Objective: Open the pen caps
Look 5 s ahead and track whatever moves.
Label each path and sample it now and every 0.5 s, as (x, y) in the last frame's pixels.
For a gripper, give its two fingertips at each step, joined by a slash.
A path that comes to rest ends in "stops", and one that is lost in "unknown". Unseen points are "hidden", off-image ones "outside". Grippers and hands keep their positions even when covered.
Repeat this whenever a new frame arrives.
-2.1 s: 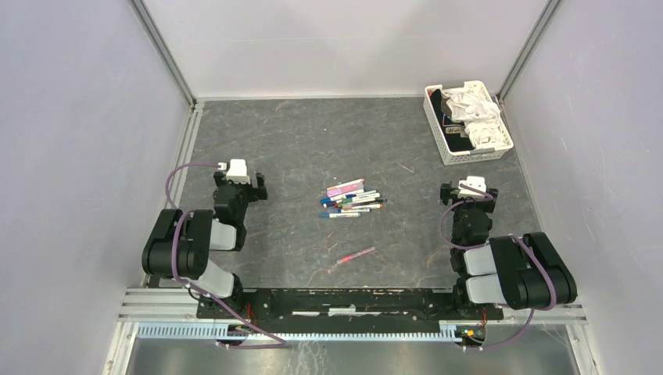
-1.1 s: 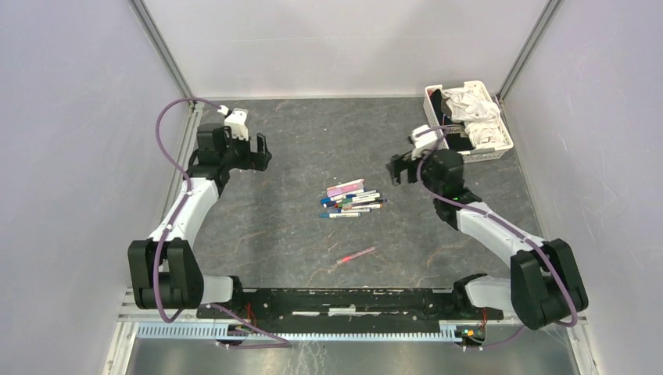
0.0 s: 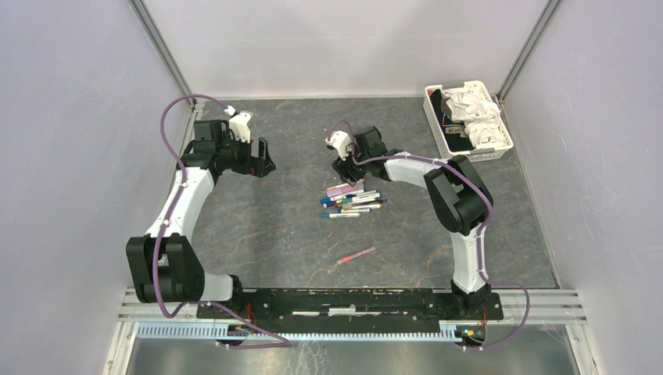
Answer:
pink highlighter: (345, 190) (345, 191) (345, 191) (341, 183) (342, 181) (342, 180) (342, 180) (342, 180) (341, 182) (339, 185) (334, 182)
lilac highlighter cap: (334, 193) (334, 194) (334, 195) (330, 184) (330, 181) (330, 180) (330, 180) (330, 180) (330, 181) (329, 182) (322, 178)
peach pen cap: (331, 187) (331, 188) (331, 189) (328, 179) stops
robot's left gripper: (251, 160)/(275, 167) (252, 162)/(275, 169) (253, 165)/(276, 172) (253, 163)/(275, 170) (255, 163)/(276, 172) (256, 166)/(277, 177) (257, 167)/(277, 178) (257, 167)/(277, 179) (257, 167)/(277, 179) (257, 167)/(277, 179) (262, 175)/(279, 190)
robot's right gripper: (342, 178)/(350, 165) (343, 182)/(352, 165) (347, 189)/(356, 171) (343, 178)/(350, 164) (343, 184)/(354, 163) (345, 186)/(353, 170) (347, 188)/(355, 173) (342, 181)/(345, 173) (341, 185)/(345, 178) (339, 187)/(341, 182) (337, 184)/(337, 183)

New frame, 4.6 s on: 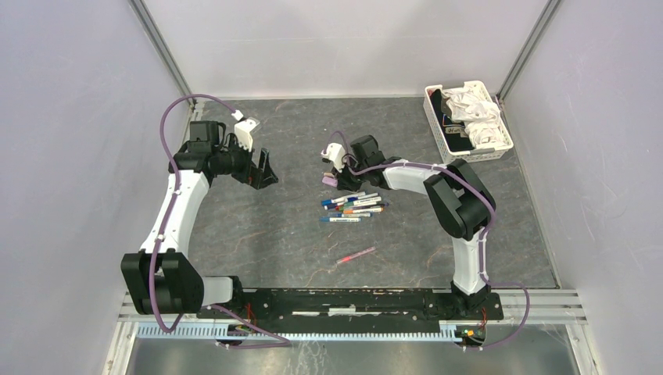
pink highlighter: (339, 184) (332, 181) (304, 200) (289, 213) (288, 213) (288, 213) (296, 214) (327, 216) hidden hidden (420, 199)
lilac highlighter cap: (328, 181) (319, 177) (290, 194) hidden hidden hidden hidden hidden hidden hidden hidden
robot's left gripper: (257, 168)/(277, 179) (266, 177)/(279, 196) (270, 174)/(272, 207) (283, 203)/(276, 224) (280, 206)/(279, 211) (281, 206)/(280, 211) (281, 205)/(280, 209) (277, 200)/(276, 204) (283, 199)/(283, 204) (287, 205)/(288, 209) (290, 210)/(292, 220)
robot's right gripper: (339, 185)/(340, 184) (331, 182)/(332, 181) (303, 200)/(303, 199) (285, 212)/(285, 211) (282, 214)/(283, 211) (284, 220)/(285, 217) (285, 221)/(286, 218) (330, 228)/(332, 225) (391, 192)/(397, 189) (418, 191)/(424, 189) (415, 196)/(431, 193)

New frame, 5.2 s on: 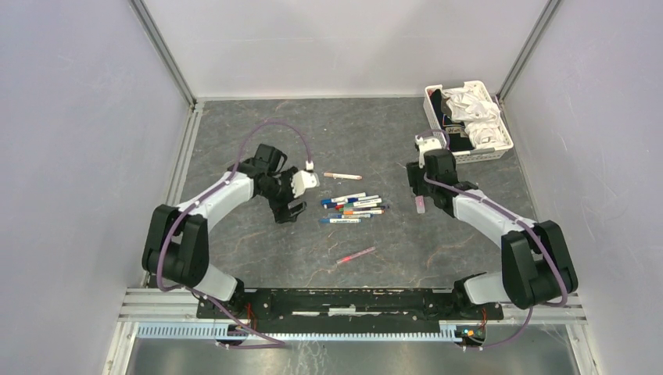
white pen with peach ends: (343, 176) (343, 176) (343, 176) (342, 176) (330, 170) (315, 209) (307, 212) (308, 216) (309, 218) (322, 224) (345, 232)
peach pen cap: (328, 174) (328, 174) (328, 174) (329, 171) (317, 161) (300, 201) (292, 206) hidden hidden hidden hidden
robot's left gripper: (290, 196)/(296, 219) (279, 137)/(294, 165) (279, 160)/(293, 186) (276, 166)/(289, 189) (279, 180)/(288, 205) (286, 185)/(286, 215) (293, 204)/(289, 224) (293, 214)/(293, 217) (295, 214)/(294, 218) (294, 214)/(294, 217) (268, 204)/(267, 207)
robot's right gripper: (413, 185)/(433, 181) (350, 171)/(362, 158) (346, 184)/(353, 174) (348, 180)/(349, 178) (337, 173)/(337, 173) (324, 213)/(324, 213) (314, 214)/(314, 214) (311, 216)/(312, 213) (303, 223)/(303, 220) (306, 222)/(306, 222) (339, 236)/(339, 236)

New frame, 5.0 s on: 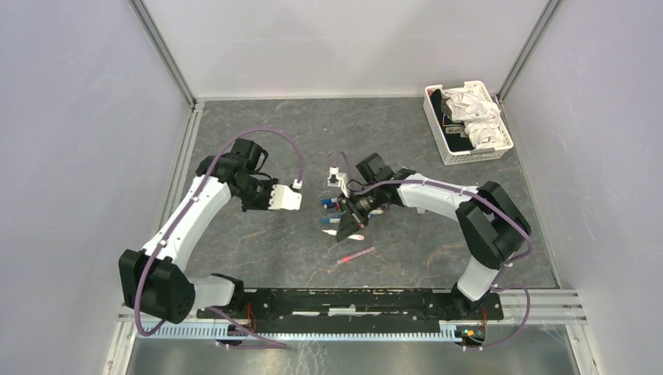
white pen with peach ends: (343, 234) (396, 196) (427, 195) (428, 195) (428, 195) (428, 195) (428, 195) (428, 195) (428, 195) hidden hidden
white marker with blue ends: (343, 198) (343, 198) (343, 198) (343, 198) (343, 198) (343, 198) (343, 198) (342, 197) (341, 189) (341, 184) (341, 168)
blue marker cap: (326, 202) (326, 202) (326, 202) (326, 202) (326, 202) (326, 202) (326, 201) (325, 200) (324, 190) (324, 185) (324, 169)
white marker with navy cap: (341, 204) (341, 204) (341, 204) (341, 204) (341, 204) (341, 204) (340, 203) (340, 202) (340, 198) (340, 196) (342, 191)
robot's left gripper: (268, 204)/(268, 208) (288, 217)/(288, 220) (293, 219)/(293, 222) (293, 210)/(294, 212) (279, 166)/(290, 189) (255, 135)/(281, 156) (265, 150)/(287, 173) (269, 159)/(288, 182) (269, 163)/(288, 187) stops
robot's right gripper: (337, 237)/(337, 237) (393, 194)/(394, 194) (427, 192)/(427, 192) (427, 190)/(432, 189) (408, 167)/(437, 164) (380, 167)/(408, 159) (347, 187)/(360, 175) (340, 206)/(349, 192) (332, 195)/(340, 182) (336, 194)/(343, 184) (335, 179)/(342, 168)

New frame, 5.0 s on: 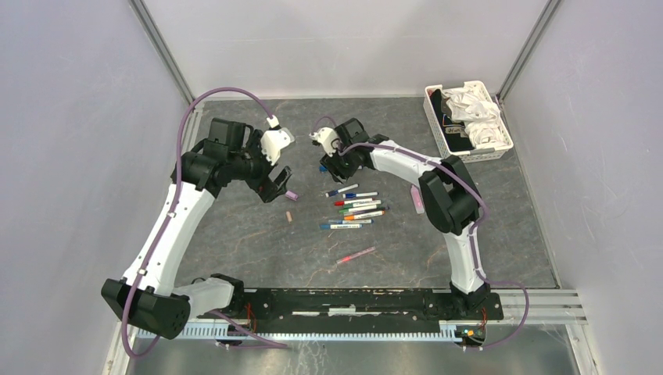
white marker with blue ends: (341, 168) (340, 155) (340, 153) (333, 162) (327, 169) (320, 188) (315, 205) (311, 218) (310, 220) (312, 222) (331, 215)
blue marker cap: (324, 169) (323, 157) (323, 152) (318, 156) (311, 160) (302, 179) (295, 197) (290, 210) hidden hidden hidden
robot's left gripper: (268, 165)/(286, 190) (267, 166)/(285, 191) (266, 166)/(283, 191) (267, 173)/(282, 200) (271, 175)/(282, 205) (276, 182)/(283, 212) (284, 195)/(285, 226) (292, 205)/(290, 225) (292, 218)/(292, 221) (293, 219)/(293, 221) (285, 205)/(284, 208)
robot's right gripper: (335, 179)/(342, 168) (333, 158)/(344, 143) (339, 160)/(347, 150) (336, 164)/(336, 164) (332, 171)/(332, 171) (326, 205)/(326, 205) (320, 219)/(320, 219) (313, 217)/(313, 217) (312, 223)/(312, 220) (303, 225)/(303, 225) (321, 222)/(322, 222)

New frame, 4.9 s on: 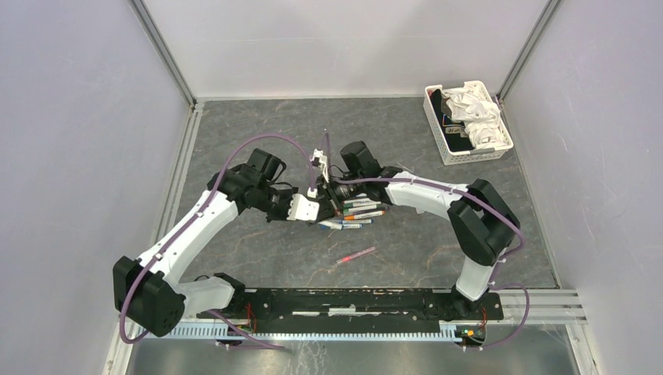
white marker with blue ends: (318, 222) (369, 197) (407, 182) (421, 185) (421, 190) stops
robot's left gripper: (298, 213)/(297, 216) (274, 203)/(274, 206) (300, 223)/(299, 225) (301, 218)/(301, 225) (306, 185)/(310, 212) (290, 158)/(302, 188) (285, 173)/(297, 202) (285, 177)/(296, 205) (286, 177)/(297, 205) (289, 183)/(297, 211) (295, 184)/(297, 214)
robot's right gripper: (311, 221)/(311, 221) (349, 212)/(349, 211) (406, 174)/(407, 174) (416, 177)/(420, 176) (416, 181)/(424, 179) (377, 179)/(388, 174) (344, 182)/(352, 172) (342, 190)/(349, 179) (340, 184)/(342, 181) (344, 181)/(344, 181) (337, 198)/(337, 198)

